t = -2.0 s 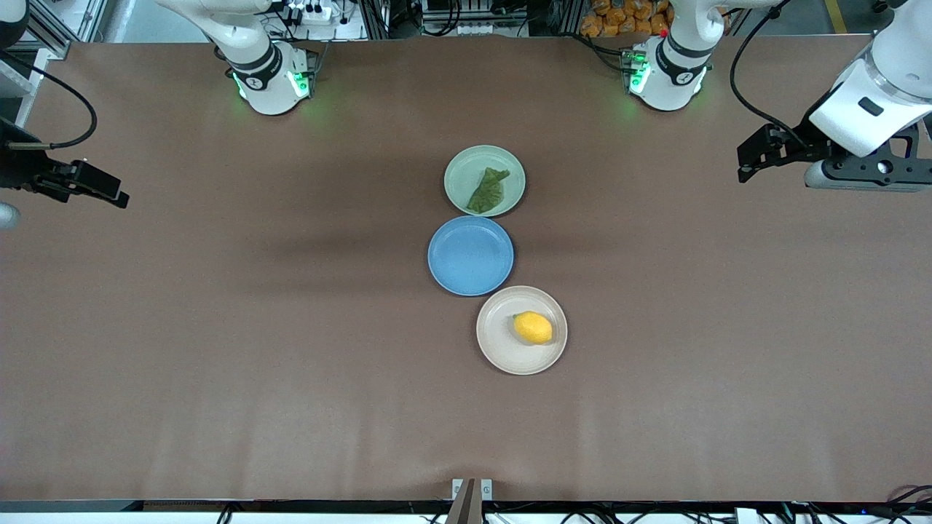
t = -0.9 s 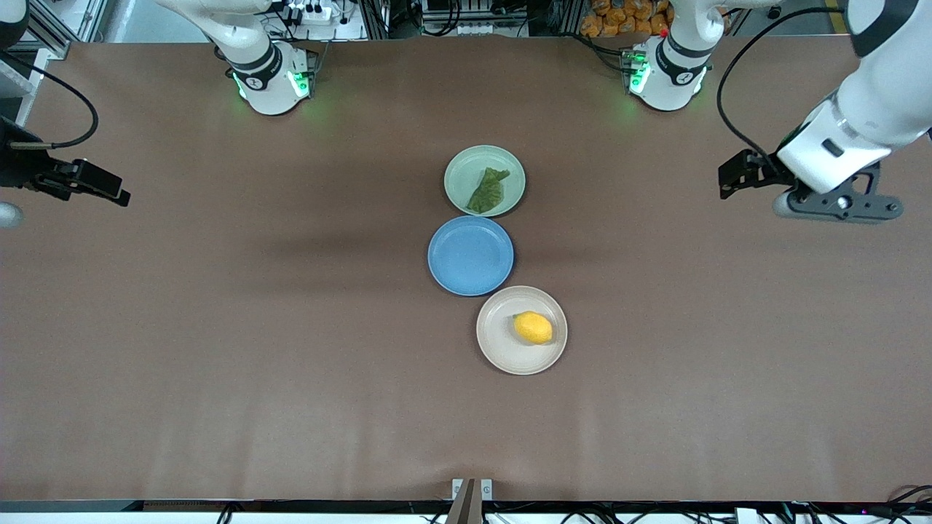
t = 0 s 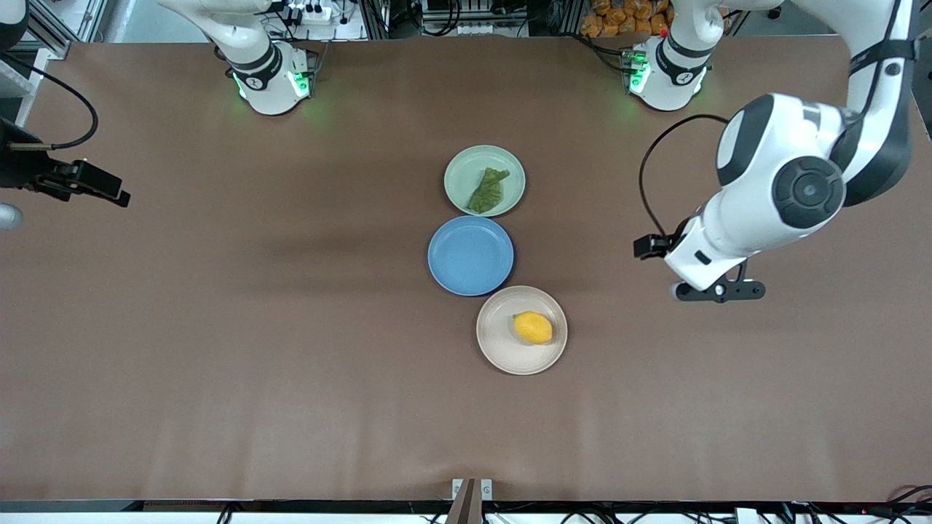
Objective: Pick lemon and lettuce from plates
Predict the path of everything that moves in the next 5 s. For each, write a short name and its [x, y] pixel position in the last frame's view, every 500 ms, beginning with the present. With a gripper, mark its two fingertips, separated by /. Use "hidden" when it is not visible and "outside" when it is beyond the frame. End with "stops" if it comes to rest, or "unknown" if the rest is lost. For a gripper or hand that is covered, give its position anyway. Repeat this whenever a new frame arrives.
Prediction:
yellow lemon: [533, 327] [533, 327] [533, 327] [533, 327] [533, 327] [533, 327] [533, 327] [533, 327] [533, 330] [537, 335] [555, 328]
robot's left gripper: [644, 255]/[693, 253] [622, 278]/[668, 268] [591, 305]/[629, 283] [569, 329]/[599, 300] [536, 346]/[559, 316] [533, 350]/[554, 319] [524, 344]/[545, 314] [524, 345]/[546, 317] [528, 345]/[544, 326] [531, 354]/[546, 334] [550, 348]/[567, 327]
robot's right gripper: [72, 197]/[126, 202] [74, 195]/[127, 200] [78, 189]/[132, 194] [97, 173]/[149, 176] [131, 153]/[181, 151] [189, 139]/[240, 129] [241, 141]/[290, 125] [305, 160]/[352, 144] [354, 177]/[399, 164] [388, 180]/[433, 172] [415, 176]/[457, 171]

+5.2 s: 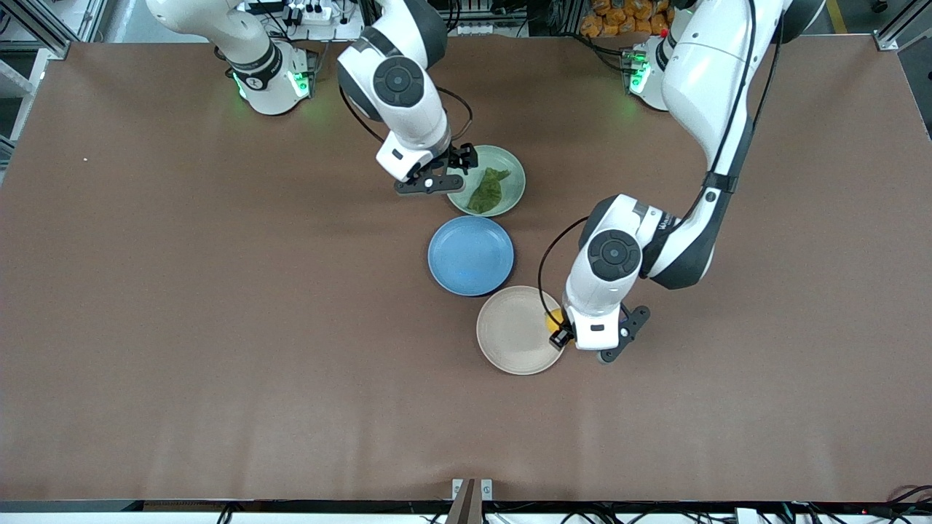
yellow lemon: [564, 323] [595, 304] [622, 296] [635, 291] [655, 286] [676, 286] [684, 297] [675, 300] stops
green lettuce leaf: [488, 189] [488, 189] [488, 189] [488, 189] [488, 190] [490, 191] [492, 193] [489, 197] [473, 199] [439, 197] [388, 194]
robot's left gripper: [561, 342]/[579, 321] [587, 322]/[611, 306] [615, 316]/[641, 304] [626, 312]/[652, 301] [642, 300]/[669, 290] [666, 300]/[694, 293] [667, 306]/[695, 303] [661, 308]/[694, 304] [661, 310]/[701, 305] [654, 294]/[695, 288] [663, 265]/[704, 257]
robot's right gripper: [424, 174]/[465, 171] [449, 172]/[487, 172] [463, 172]/[499, 174] [472, 175]/[506, 179] [483, 180]/[508, 183] [499, 184]/[500, 184] [499, 185]/[499, 186] [494, 186]/[495, 186] [482, 186]/[483, 186] [445, 177]/[446, 177] [398, 169]/[399, 169]

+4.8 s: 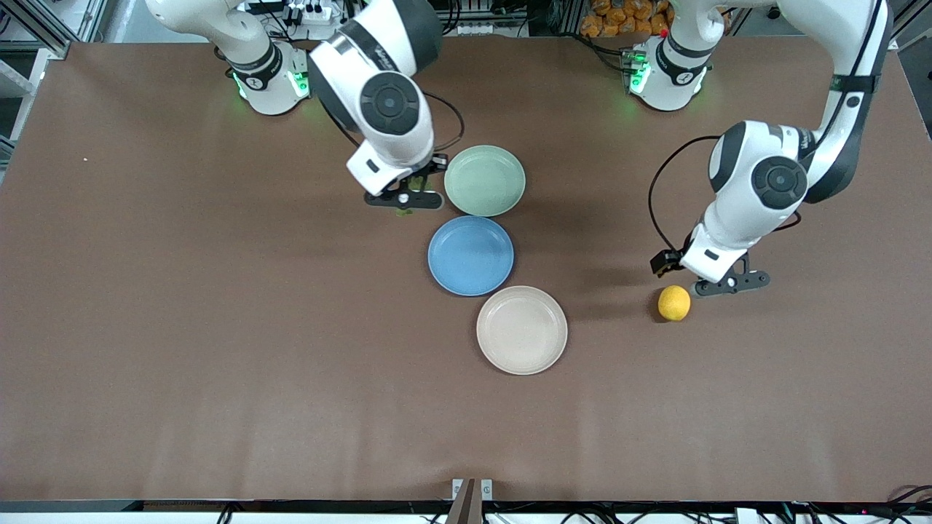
green lettuce leaf: [412, 194] [355, 194] [298, 195] [245, 205] [192, 214] [191, 233] [213, 257] [228, 271] [232, 268] [240, 270] [246, 272]
robot's left gripper: [660, 276]/[701, 269] [666, 254]/[708, 247] [671, 254]/[714, 246] [686, 252]/[732, 244] [705, 239]/[755, 229] [716, 221]/[771, 215] [718, 208]/[775, 203] [720, 192]/[777, 187] [722, 191]/[779, 186] [729, 189]/[787, 186] [753, 180]/[815, 182]
robot's right gripper: [417, 171]/[418, 171] [365, 167]/[367, 167] [290, 174]/[292, 174] [195, 190]/[196, 189] [164, 195]/[165, 194] [182, 230]/[183, 229] [205, 249]/[206, 248] [226, 258]/[227, 258] [229, 257]/[234, 257] [190, 249]/[222, 248] [158, 248]/[202, 246]

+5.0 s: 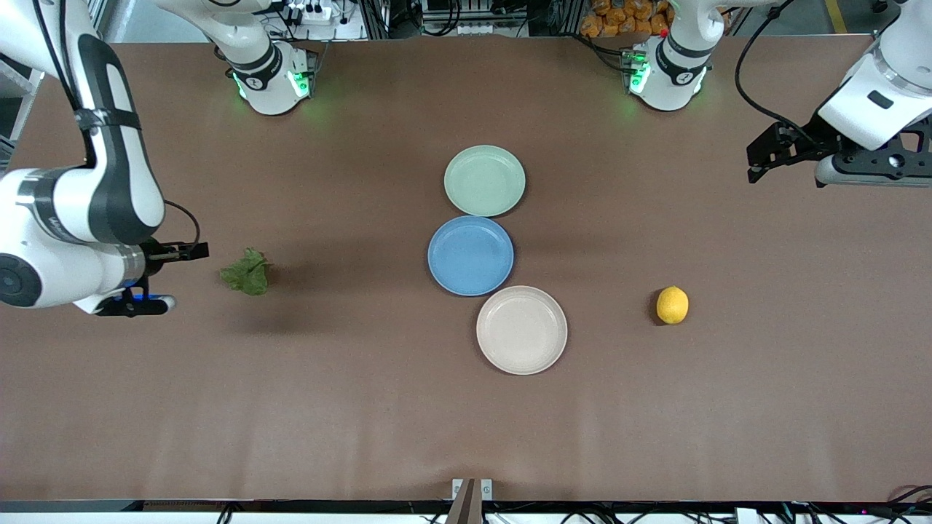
robot's left gripper: [752, 180]/[814, 183] [763, 179]/[825, 181] [771, 175]/[833, 176] [778, 168]/[840, 168] [784, 171]/[846, 171] [782, 177]/[845, 178] stops
robot's right gripper: [159, 248]/[203, 247] [128, 230]/[177, 228] [99, 198]/[154, 195] [118, 193]/[171, 189] [106, 152]/[163, 145] [106, 174]/[159, 172] [86, 188]/[137, 189] stops

